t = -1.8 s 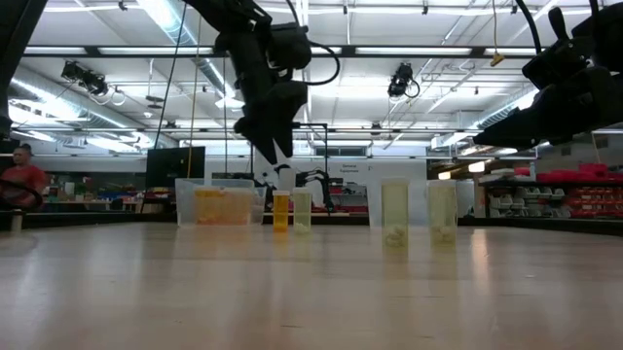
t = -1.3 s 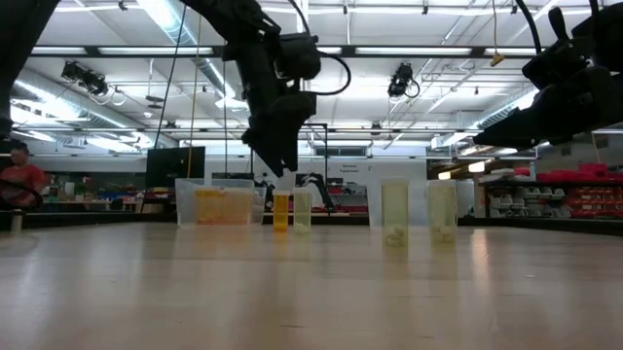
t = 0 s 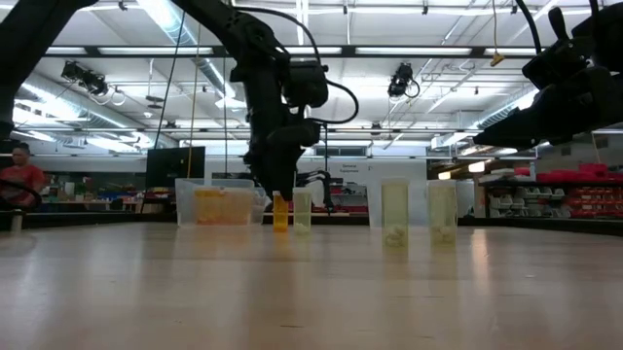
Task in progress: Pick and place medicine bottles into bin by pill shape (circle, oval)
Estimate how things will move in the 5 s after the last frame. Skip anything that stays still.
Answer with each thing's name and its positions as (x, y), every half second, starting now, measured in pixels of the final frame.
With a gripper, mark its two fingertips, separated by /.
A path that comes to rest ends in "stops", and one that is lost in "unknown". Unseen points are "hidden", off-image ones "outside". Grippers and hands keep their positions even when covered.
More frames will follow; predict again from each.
orange medicine bottle: (280, 211) (280, 211) (280, 211) (280, 211) (280, 211) (280, 211) (281, 211) (283, 211) (299, 196) (329, 166) (350, 149)
robot's left gripper: (278, 200)/(289, 199) (277, 206)/(287, 206) (278, 206)/(286, 206) (280, 206)/(284, 206) (280, 205)/(284, 205) (280, 205)/(284, 205) (281, 205)/(285, 205) (282, 205)/(286, 205) (293, 199)/(297, 198) (328, 161)/(333, 158) (349, 146)/(355, 143)

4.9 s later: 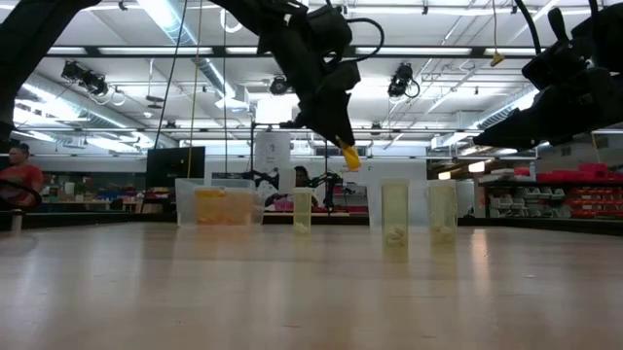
orange medicine bottle: (347, 152) (365, 139) (379, 121) (390, 101) (398, 79) (402, 70) (417, 130) (401, 152) (392, 170) (389, 182) (389, 185)
robot's left gripper: (345, 148)/(350, 145) (363, 135)/(368, 132) (378, 120)/(383, 116) (389, 97)/(394, 93) (395, 74)/(401, 69) (399, 68)/(405, 62) (414, 128)/(421, 124) (404, 156)/(410, 154) (396, 169)/(402, 167) (388, 177)/(393, 176) (384, 184)/(388, 185)

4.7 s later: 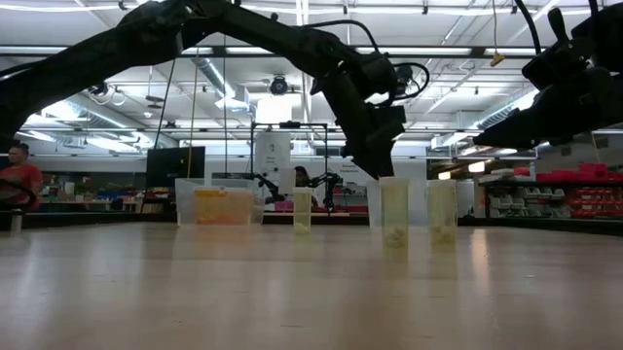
orange medicine bottle: (387, 186) (389, 185) (386, 185) (381, 191) (379, 195) (378, 198) (378, 199) (378, 202) (379, 206) stops
robot's left gripper: (386, 184)/(392, 184) (389, 181)/(392, 182) (389, 179)/(390, 181) (385, 185)/(384, 188) (383, 194)/(382, 197) (380, 197)/(379, 199) (381, 196)/(381, 198) (381, 196)/(380, 199) (382, 193)/(381, 197) (381, 177)/(379, 181) (374, 137)/(373, 138)

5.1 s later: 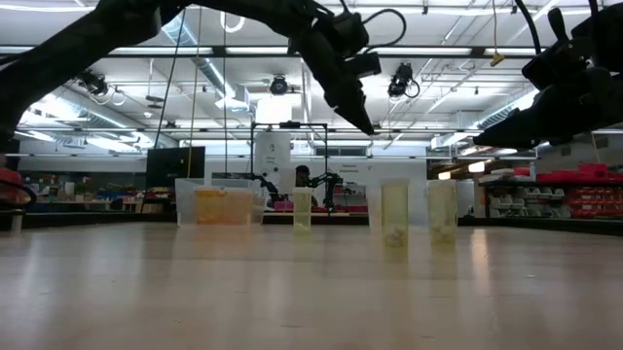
robot's left gripper: (372, 134)/(371, 134) (364, 91)/(363, 89) (337, 45)/(336, 39) (313, 2)/outside outside (313, 46)/(306, 39) (282, 50)/(273, 44) (240, 62)/(229, 55) (200, 71)/(187, 63) (168, 74)/(154, 65) (156, 88)/(143, 81)
robot's right gripper: (484, 138)/(473, 145) (484, 138)/(473, 145) (484, 138)/(473, 145) (484, 138)/(473, 145) (484, 138)/(473, 145) (483, 137)/(473, 145) (484, 138)/(473, 145) (473, 102)/(464, 113) (468, 77)/(460, 98) (442, 89)/(437, 109) (402, 128)/(402, 142)

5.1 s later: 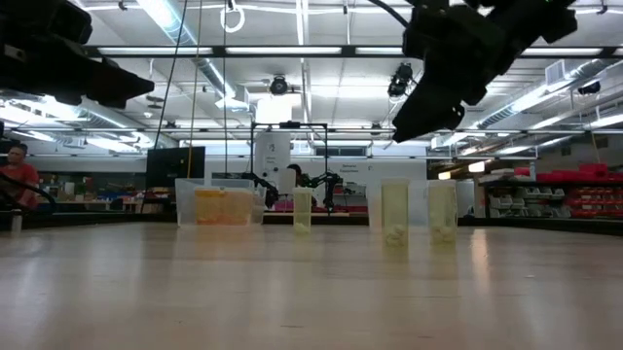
pale yellow medicine bottle: (442, 211) (442, 211) (442, 211) (442, 211) (442, 211) (442, 211) (441, 211) (434, 193) (424, 166) (405, 128) (401, 116)
robot's left gripper: (155, 87)/(141, 82) (157, 71)/(144, 66) stops
robot's right gripper: (396, 128)/(397, 142) (400, 142)/(406, 151) (410, 161)/(422, 168) (416, 177)/(428, 182) (435, 207)/(445, 207) (443, 207)/(448, 208) (441, 208)/(445, 208) (427, 187)/(432, 190) (426, 166)/(432, 169) (404, 117)/(411, 120) (396, 112)/(404, 115)

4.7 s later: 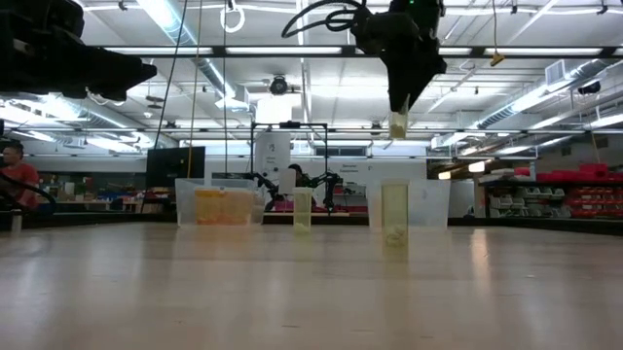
pale yellow medicine bottle: (398, 113) (403, 119) (407, 128) (408, 134) (408, 138) (409, 139) (408, 140) (405, 147) (402, 170) (398, 188) (395, 200)
robot's right gripper: (397, 111)/(404, 114) (400, 117)/(408, 119) (403, 127)/(411, 128) (407, 135)/(415, 135) (402, 138)/(411, 138) (404, 139)/(413, 139) (404, 139)/(412, 139) (401, 145)/(410, 145) (397, 167)/(406, 167) (390, 193)/(398, 193) (389, 206)/(397, 205)

